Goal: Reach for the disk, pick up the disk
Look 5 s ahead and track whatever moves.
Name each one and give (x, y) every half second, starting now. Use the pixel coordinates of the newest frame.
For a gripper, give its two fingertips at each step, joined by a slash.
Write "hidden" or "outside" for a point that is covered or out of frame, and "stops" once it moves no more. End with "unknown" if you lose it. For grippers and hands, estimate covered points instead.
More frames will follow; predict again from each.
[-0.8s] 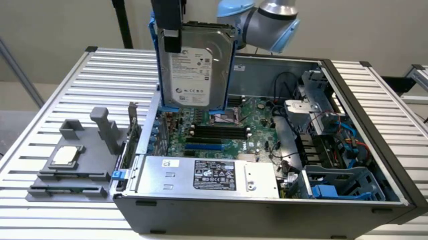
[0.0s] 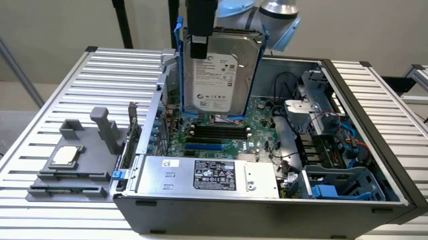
hard disk in blue caddy: (219, 74) (237, 79) (253, 82) (270, 86) (288, 91) (305, 94) (323, 98) (339, 102) (350, 107) (362, 113) (374, 118)
gripper: (200, 47)/(200, 56) (216, 50)/(217, 60) (233, 54)/(234, 64) (250, 58)/(252, 68) (268, 62)/(271, 73) (286, 67)/(291, 78) (305, 71)/(311, 83) (324, 76)/(331, 87) (345, 77)/(353, 89) (361, 79)/(371, 92) (370, 90)/(380, 104)

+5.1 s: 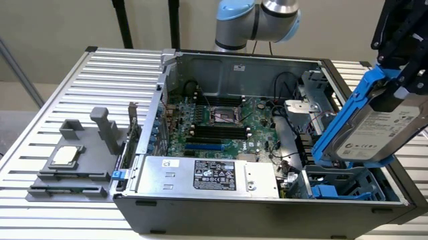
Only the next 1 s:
hard disk in blue caddy: (376, 119) (376, 124) (376, 129)
gripper: (371, 93)/(381, 107) (372, 102)/(383, 116) (372, 107)/(382, 121)

